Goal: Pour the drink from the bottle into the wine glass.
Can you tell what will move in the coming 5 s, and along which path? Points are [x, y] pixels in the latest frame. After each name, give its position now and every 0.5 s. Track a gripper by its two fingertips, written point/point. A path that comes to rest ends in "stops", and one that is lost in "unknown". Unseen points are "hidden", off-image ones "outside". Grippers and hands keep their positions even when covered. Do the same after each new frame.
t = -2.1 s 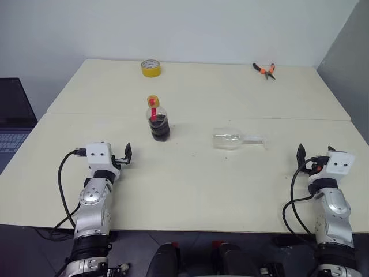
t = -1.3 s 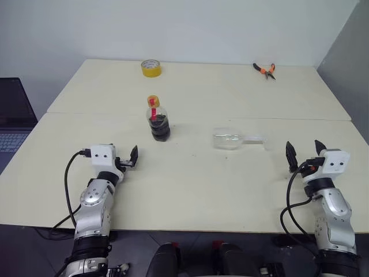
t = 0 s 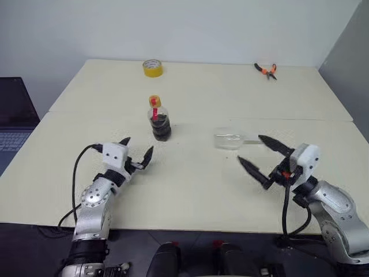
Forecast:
plastic bottle of dark drink: [159, 121] [159, 121] [159, 121] [159, 121] [164, 122] [178, 135] [213, 165] [215, 171] stops
yellow bottle cap: [153, 101] [153, 101] [153, 101] [154, 101] [160, 103] [175, 116] [216, 147] [220, 154] [220, 155] stops
left gripper: [130, 137]/[153, 146] [141, 131]/[163, 139] [147, 124]/[170, 132] [153, 118]/[175, 125] [158, 119]/[176, 124] [176, 133]/[190, 141] [220, 163]/[223, 177] [221, 168]/[225, 181] stops
right gripper: [237, 156]/[258, 135] [224, 168]/[239, 142] [217, 168]/[231, 141] [211, 165]/[225, 137] [211, 164]/[225, 137] [217, 164]/[233, 137] [221, 167]/[238, 140] [210, 163]/[228, 138] [213, 161]/[225, 144] [218, 154]/[220, 151] [215, 160]/[224, 144]

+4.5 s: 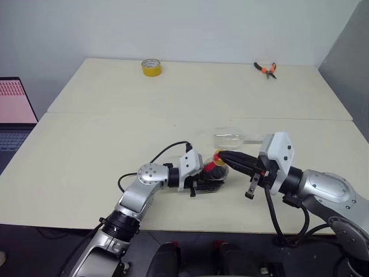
yellow bottle cap: [220, 156] [221, 157] [222, 157] [223, 159] [224, 160] [223, 159] [224, 154] [224, 154] stops
right gripper: [218, 154]/[220, 151] [215, 160]/[224, 145] [215, 164]/[226, 145] [218, 163]/[224, 150] [223, 167]/[229, 147] [227, 169]/[236, 140] [211, 157]/[231, 137] [214, 154]/[229, 140] [218, 158]/[224, 147] [225, 162]/[230, 144] [220, 157]/[230, 136]

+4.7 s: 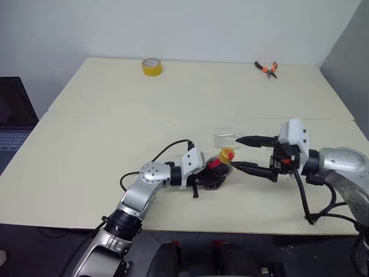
yellow bottle cap: [227, 155] [228, 153] [228, 152] [228, 152] [228, 151] [228, 152] [228, 152] [228, 152] [228, 152] [226, 147] [247, 149]
right gripper: [229, 163]/[235, 140] [211, 152]/[225, 133] [212, 153]/[226, 133] [214, 153]/[227, 134] [216, 152]/[230, 133] [233, 166]/[246, 149] [231, 159]/[244, 142] [221, 156]/[235, 140] [218, 154]/[228, 143] [217, 147]/[225, 140] [237, 148]/[245, 142]

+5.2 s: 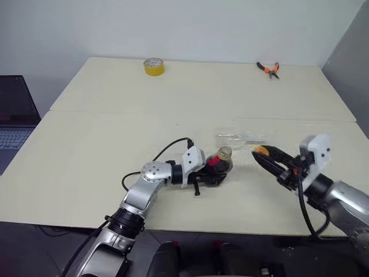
plastic bottle of dark drink: [219, 167] [218, 166] [218, 166] [205, 157] [173, 135] [143, 118] [137, 119] stops
yellow bottle cap: [261, 152] [265, 176] [270, 172] [274, 171] hidden hidden hidden hidden hidden [273, 171] hidden
left gripper: [223, 162]/[227, 174] [223, 160]/[228, 173] [223, 161]/[228, 173] [208, 153]/[215, 163] [169, 134]/[182, 139] [134, 119]/[152, 120] [126, 120]/[151, 119] [133, 126]/[160, 129] [159, 136]/[178, 149] [186, 147]/[197, 169] [193, 146]/[203, 170]
right gripper: [251, 152]/[260, 145] [257, 175]/[265, 170] [259, 172]/[273, 167] [248, 172]/[267, 162] [220, 169]/[234, 148] [193, 167]/[205, 138] [191, 165]/[202, 136] [200, 162]/[211, 134] [223, 156]/[232, 131] [245, 150]/[254, 129] [250, 144]/[256, 128]

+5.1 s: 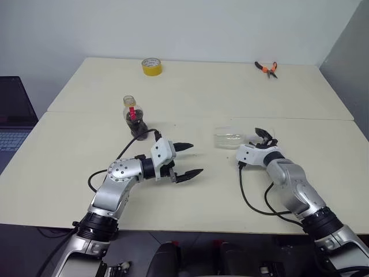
clear wine glass: [237, 139] [242, 130] [208, 111] [200, 116] [197, 118] [201, 121] [202, 121] [200, 121] [201, 121] [204, 121] [205, 121]
left gripper: [194, 145]/[204, 169] [195, 143]/[206, 166] [172, 138]/[186, 158] [168, 140]/[182, 160] [168, 141]/[182, 161] [168, 141]/[182, 162] [168, 141]/[183, 162] [155, 140]/[173, 156] [118, 131]/[144, 138] [120, 125]/[147, 128] [124, 117]/[149, 119]
right gripper: [250, 143]/[255, 128] [255, 133]/[257, 127] [211, 127]/[216, 124] [199, 133]/[208, 126] [195, 138]/[209, 125] [193, 142]/[210, 126] [195, 147]/[210, 131] [204, 156]/[220, 135] [210, 167]/[224, 139] [205, 169]/[217, 139] [204, 168]/[216, 138]

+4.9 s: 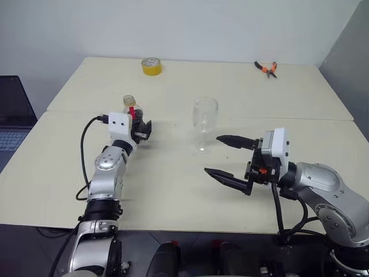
plastic bottle of dark drink: [135, 119] [144, 111] [175, 91] [181, 88] [183, 86] [182, 83] [180, 80] [180, 79] [179, 76] [177, 75] [175, 74]
left gripper: [123, 117]/[151, 120] [135, 111]/[152, 114] [165, 89]/[181, 98] [173, 85]/[182, 92] [177, 89]/[182, 78] [176, 87]/[183, 76] [175, 85]/[183, 74] [174, 84]/[181, 73] [173, 81]/[180, 70] [171, 80]/[179, 69] [170, 80]/[176, 68]
right gripper: [204, 168]/[216, 138] [205, 162]/[220, 134] [208, 137]/[231, 116] [198, 127]/[221, 108] [198, 123]/[222, 107] [201, 121]/[224, 105] [204, 119]/[227, 104] [203, 121]/[226, 105] [202, 126]/[224, 110] stops

